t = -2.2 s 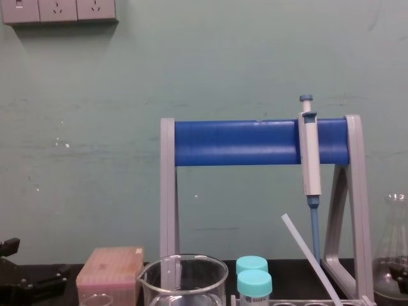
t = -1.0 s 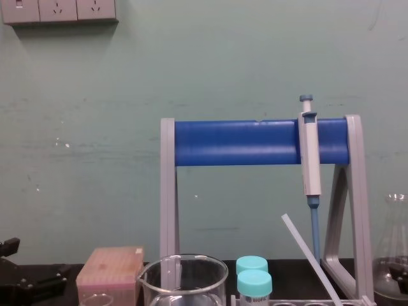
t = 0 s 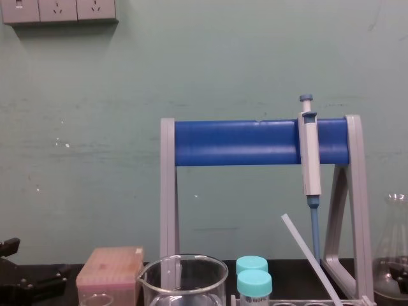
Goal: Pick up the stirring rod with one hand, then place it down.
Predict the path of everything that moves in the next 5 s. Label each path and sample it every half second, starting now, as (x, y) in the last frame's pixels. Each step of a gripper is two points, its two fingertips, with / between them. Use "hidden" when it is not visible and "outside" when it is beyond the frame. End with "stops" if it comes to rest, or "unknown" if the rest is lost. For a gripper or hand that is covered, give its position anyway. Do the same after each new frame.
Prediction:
white stirring rod: (327, 285) (327, 285) (327, 285) (327, 285) (327, 285) (327, 285) (327, 285) (327, 285) (326, 272) (319, 213) (317, 168)
right black gripper: (393, 272)/(407, 242) (370, 251)/(402, 219) (321, 236)/(359, 200) (289, 245)/(322, 212) (277, 259)/(307, 234) (279, 263)/(310, 240) (281, 260)/(307, 241) (289, 254)/(302, 245) (295, 239)/(300, 234) (292, 173)/(298, 169) (294, 122)/(301, 118)

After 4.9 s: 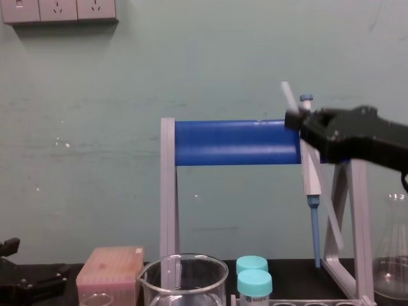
white stirring rod: (313, 166) (333, 175) (345, 181) (345, 180) (345, 180) (345, 180) (345, 180) (345, 180) (345, 180) (344, 181) (343, 200)
right black gripper: (289, 120)/(296, 117) (314, 127)/(321, 123) (330, 130)/(338, 127) (329, 130)/(337, 127) (329, 130)/(337, 127) (328, 130)/(337, 127) (328, 130)/(337, 127) (328, 130)/(337, 127) (328, 130)/(337, 127) (328, 131)/(336, 127) (323, 147)/(331, 143)

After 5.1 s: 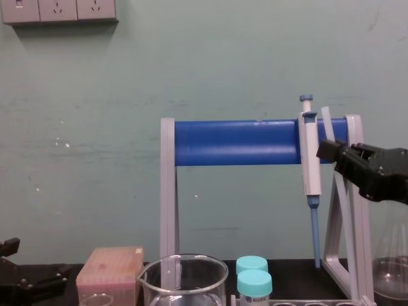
white stirring rod: (342, 204) (340, 226) (339, 249) (337, 271) (337, 272) (327, 284) stops
right black gripper: (321, 150)/(330, 147) (318, 177)/(326, 173) (315, 203)/(322, 199) (312, 229)/(319, 225) (312, 231)/(319, 226) (302, 233)/(317, 220) (295, 238)/(324, 216) (331, 178)/(371, 161) (380, 224)/(407, 201) (389, 254)/(407, 228) (389, 252)/(407, 226)

